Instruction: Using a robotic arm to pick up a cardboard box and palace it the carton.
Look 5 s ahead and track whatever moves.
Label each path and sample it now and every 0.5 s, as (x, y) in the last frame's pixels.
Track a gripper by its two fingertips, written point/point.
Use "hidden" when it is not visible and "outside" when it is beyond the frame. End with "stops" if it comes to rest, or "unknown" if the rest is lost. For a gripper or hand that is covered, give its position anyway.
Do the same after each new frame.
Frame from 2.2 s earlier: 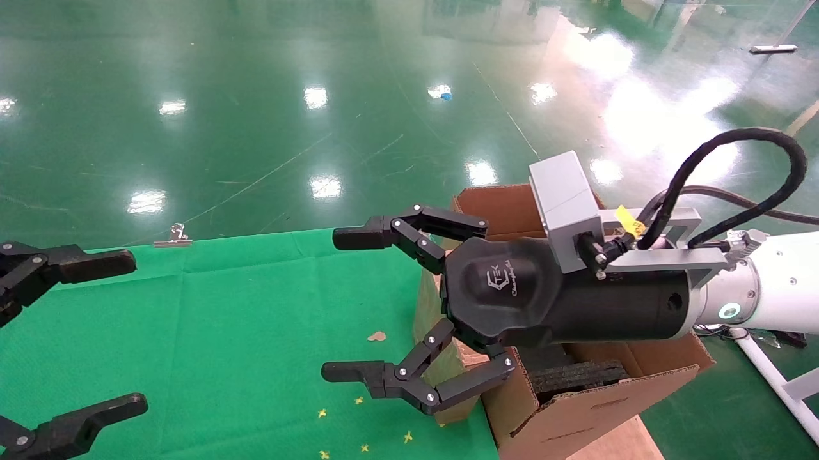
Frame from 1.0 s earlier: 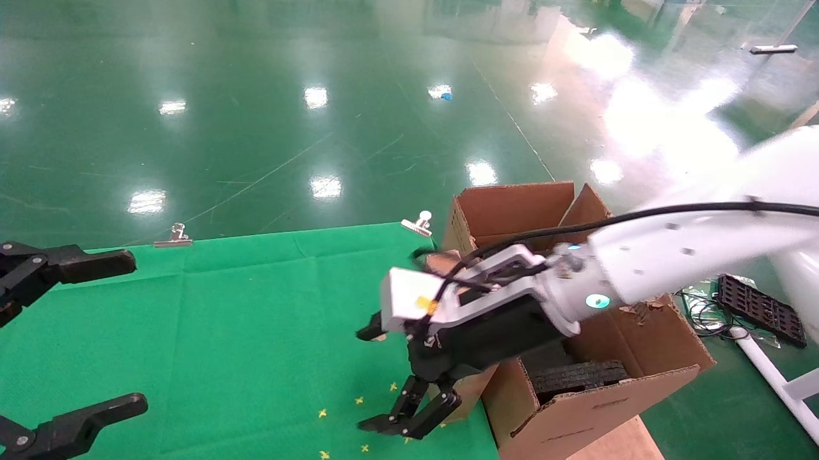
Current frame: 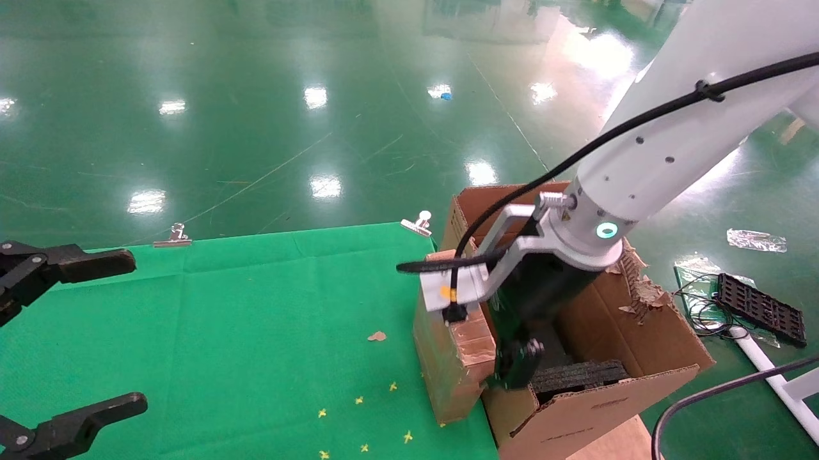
small brown cardboard box: (454, 336) (454, 336) (454, 336) (456, 336) (459, 336) (462, 336) (442, 263) (513, 161) (595, 191) (615, 263) (613, 292)
robot's left gripper: outside/(29, 323) outside/(29, 323) outside/(29, 323) outside/(29, 323) outside/(29, 323) outside/(35, 326) (59, 429)/(54, 341) (71, 395)/(68, 365) (71, 383)/(71, 375) (71, 387)/(70, 371) (67, 412)/(63, 352)
robot's right gripper: (479, 378)/(462, 318) (487, 376)/(476, 316) (454, 343)/(483, 304) (436, 340)/(474, 317) (438, 339)/(476, 315) (453, 349)/(482, 330) (448, 308)/(462, 298) (510, 165)/(519, 160) (603, 215)/(613, 213) (622, 278)/(631, 276) (620, 298)/(630, 296)

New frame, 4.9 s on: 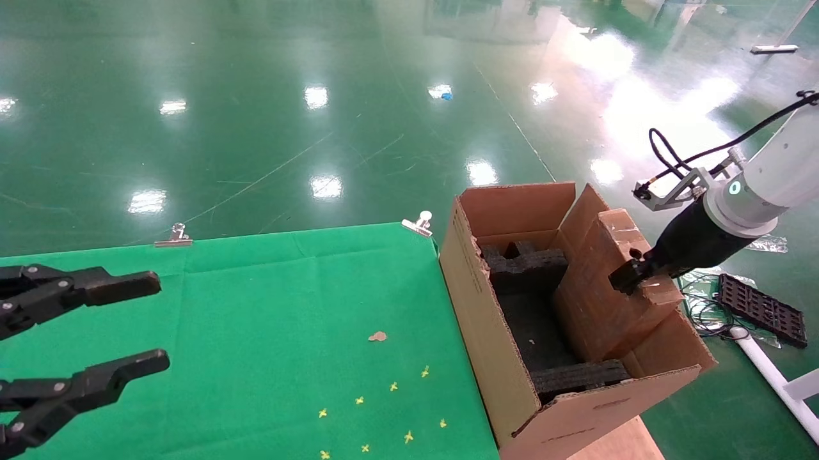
small brown cardboard box: (616, 289) (603, 303) (591, 316) (587, 318) (589, 318) (588, 319) (571, 332) stops
robot's left gripper: (69, 405)/(65, 357) (52, 444)/(46, 334) outside/(31, 324) stops
robot's right gripper: (622, 294)/(632, 292) (609, 314)/(618, 312) (588, 334)/(595, 332) (580, 341)/(586, 339) (581, 336)/(593, 333) (576, 311)/(602, 305) (568, 241)/(605, 233) (542, 193)/(578, 180) (457, 224)/(485, 205) (390, 253)/(413, 223) (351, 289)/(367, 234)

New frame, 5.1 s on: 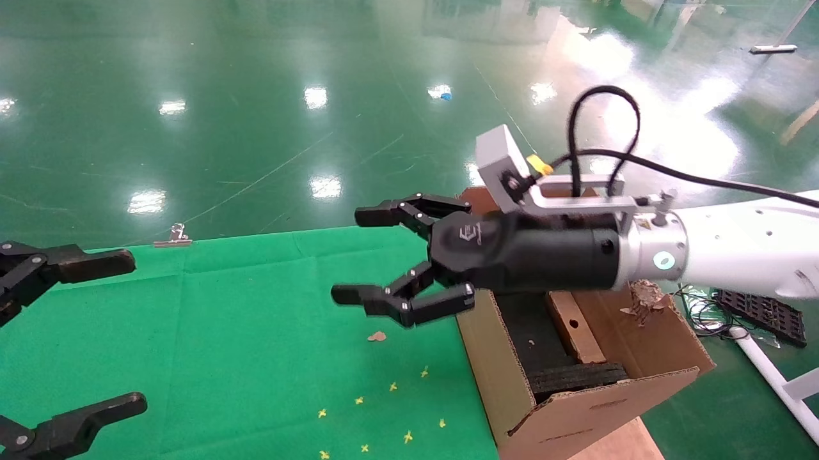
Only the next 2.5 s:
robot's right gripper: (346, 300)/(361, 238) (341, 375)/(345, 270) (342, 381)/(345, 273) (342, 376)/(345, 270) stops

